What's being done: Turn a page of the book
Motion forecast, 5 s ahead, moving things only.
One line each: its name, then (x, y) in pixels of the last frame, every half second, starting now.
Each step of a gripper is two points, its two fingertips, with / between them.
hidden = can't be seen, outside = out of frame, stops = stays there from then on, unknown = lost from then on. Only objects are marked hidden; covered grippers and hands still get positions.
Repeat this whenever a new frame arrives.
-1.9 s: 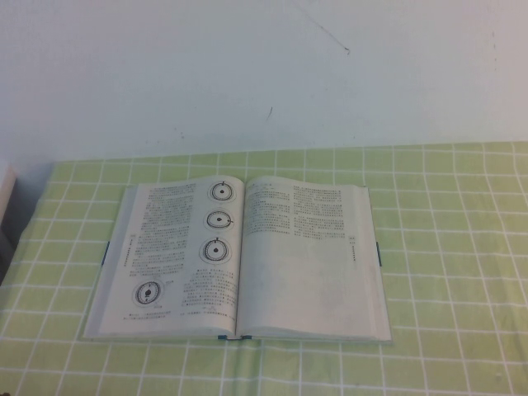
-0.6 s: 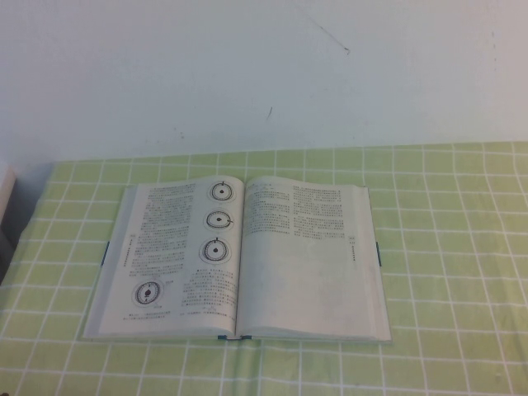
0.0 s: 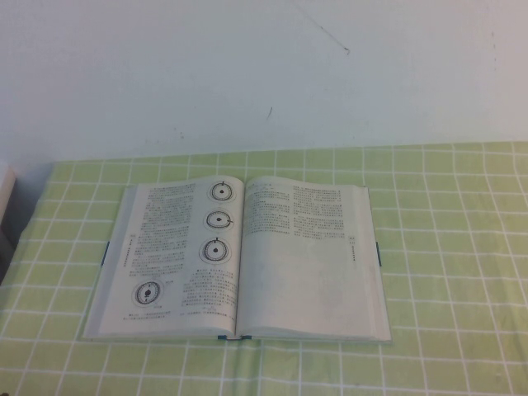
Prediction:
robot's left gripper: outside outside outside outside outside outside outside outside (111, 265)/(111, 265) (171, 245)/(171, 245) (171, 225)/(171, 225)
robot's right gripper: outside outside outside outside outside outside outside outside outside (507, 268)/(507, 268) (388, 245)/(388, 245)

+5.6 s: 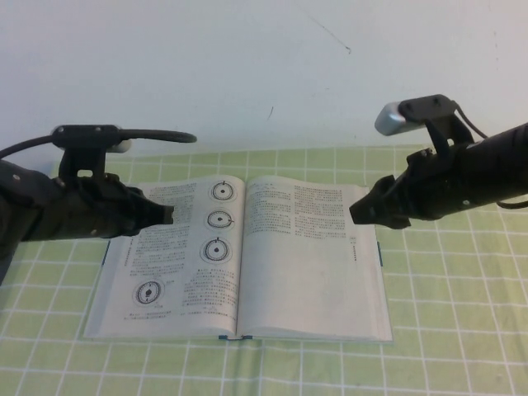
robot's left gripper: (152, 209)/(152, 209) (159, 246)/(159, 246) (154, 244)/(154, 244) (154, 246)/(154, 246) (157, 251)/(157, 251) (157, 249)/(157, 249) (173, 250)/(173, 250) (206, 249)/(206, 249) (210, 239)/(210, 239) (224, 243)/(224, 243) (228, 249)/(228, 249)
robot's right gripper: (355, 215)/(373, 208) (343, 208)/(361, 203) (334, 237)/(352, 235) (346, 260)/(365, 260) (346, 269)/(365, 269) (331, 264)/(349, 265) (324, 243)/(340, 246) (343, 244)/(360, 246) (342, 258)/(359, 262) (351, 263)/(368, 267) (353, 258)/(370, 263)

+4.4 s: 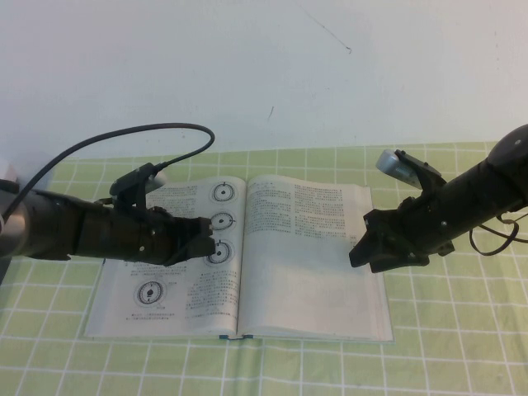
printed book page: (301, 252) (301, 252) (296, 249) (289, 240) (288, 229) (293, 228) (290, 227) (288, 225) (275, 216) (272, 214) (271, 213)
robot's left gripper: (214, 247)/(214, 247) (228, 247)/(228, 247) (228, 250)/(228, 250) (228, 250)/(228, 250) (228, 250)/(228, 250) (228, 244)/(228, 244) (251, 235)/(251, 235) (269, 234)/(269, 234) (235, 248)/(235, 248) (304, 323)/(304, 323) (303, 333)/(303, 333)
robot's right gripper: (351, 262)/(368, 267) (353, 257)/(370, 262) (344, 257)/(360, 263) (317, 243)/(329, 251) (304, 206)/(312, 216) (308, 199)/(317, 207) (308, 216)/(320, 221) (296, 180)/(308, 187) (267, 197)/(280, 203) (261, 179)/(273, 188) (258, 179)/(270, 188)

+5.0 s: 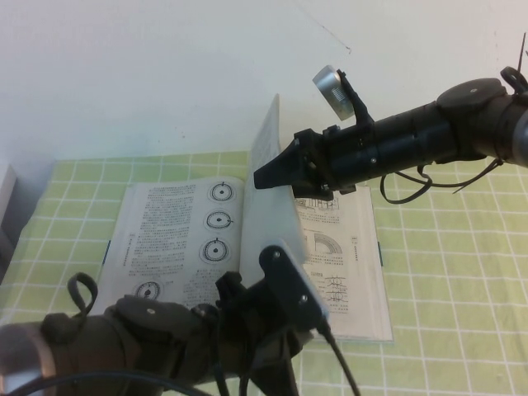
printed book page: (271, 213) (221, 233) (182, 250) stops
robot's left gripper: (303, 333)/(303, 333) (270, 276)/(270, 276) (209, 251)/(209, 251) (299, 292)/(299, 292) (230, 294)/(230, 294) (164, 215)/(164, 215) (66, 229)/(66, 229) (35, 228)/(35, 228) (38, 232)/(38, 232) outside outside
robot's right gripper: (258, 179)/(270, 188) (258, 180)/(269, 189) (264, 195)/(272, 201) (407, 190)/(408, 190) outside outside outside outside outside stops

